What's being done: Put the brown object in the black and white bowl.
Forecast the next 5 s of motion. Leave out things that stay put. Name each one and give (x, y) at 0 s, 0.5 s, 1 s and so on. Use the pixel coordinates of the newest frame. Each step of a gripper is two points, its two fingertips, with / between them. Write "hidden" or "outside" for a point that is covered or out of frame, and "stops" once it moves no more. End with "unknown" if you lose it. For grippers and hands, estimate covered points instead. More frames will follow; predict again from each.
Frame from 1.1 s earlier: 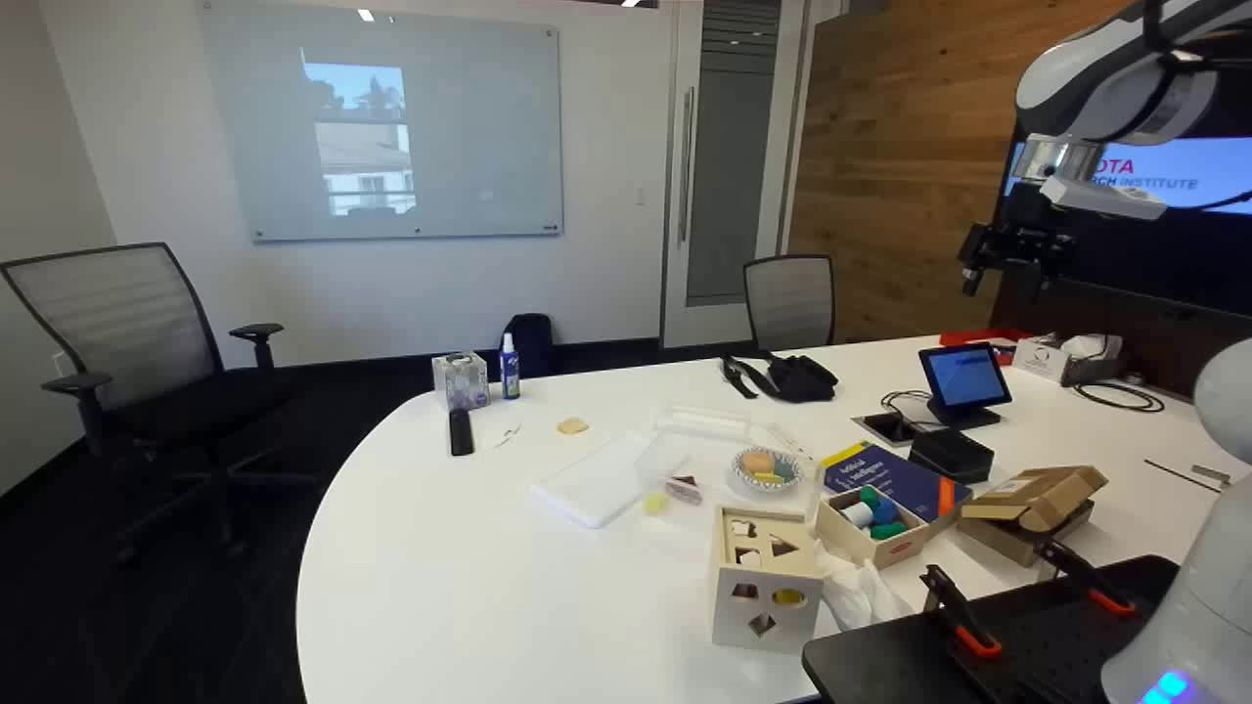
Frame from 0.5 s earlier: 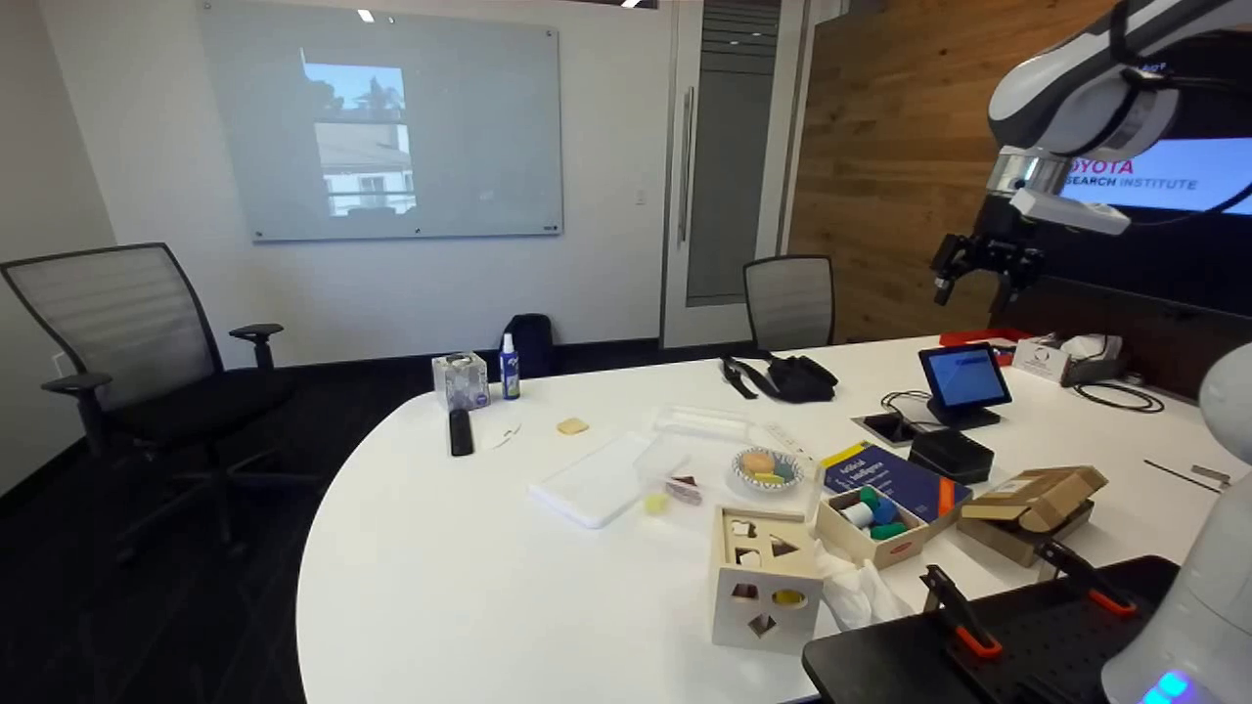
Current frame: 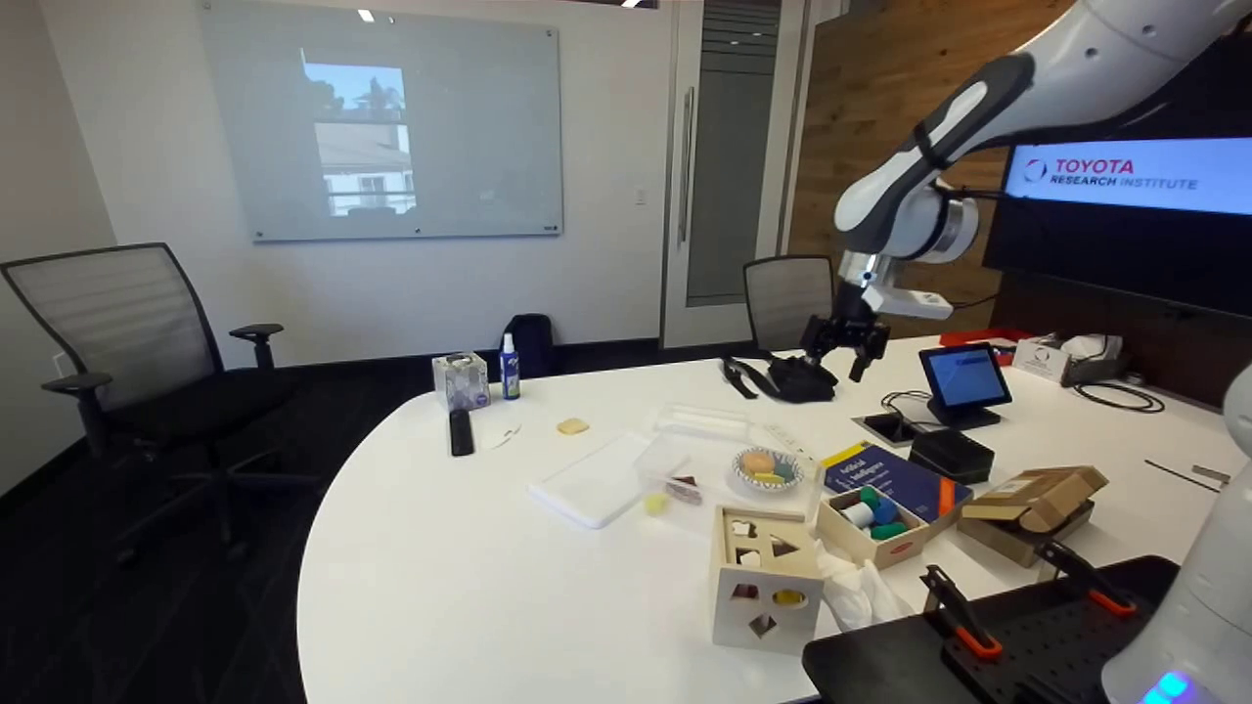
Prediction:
brown block: (683, 489) (683, 489) (683, 489) (683, 489) (683, 489) (683, 488) (685, 487) (685, 485) (706, 464) (742, 440) (782, 416)
gripper: (851, 379)/(810, 378) (779, 411)/(743, 412) (752, 438)/(719, 441) (735, 471)/(699, 476) (721, 479)/(685, 483) (711, 481)/(675, 484) (703, 484)/(669, 486) (695, 484)/(672, 486) (715, 469)/(690, 470) (761, 401)/(735, 399) (809, 391)/(783, 388)

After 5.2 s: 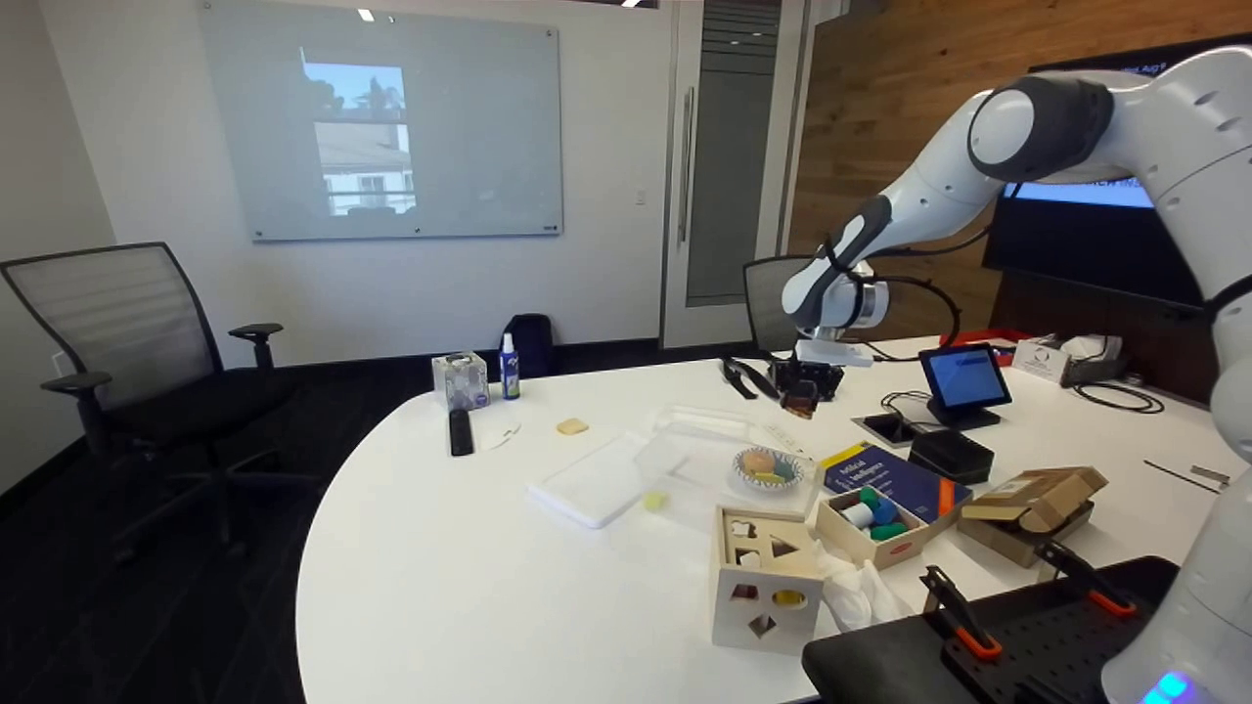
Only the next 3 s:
brown block: (798, 407) (789, 440) (780, 446) (771, 451) stops
gripper: (811, 407)/(784, 405) (801, 440)/(775, 438) (790, 455)/(764, 453) (780, 453)/(755, 450) (790, 455)/(752, 452) (790, 443)/(751, 439) (805, 394)/(765, 393)

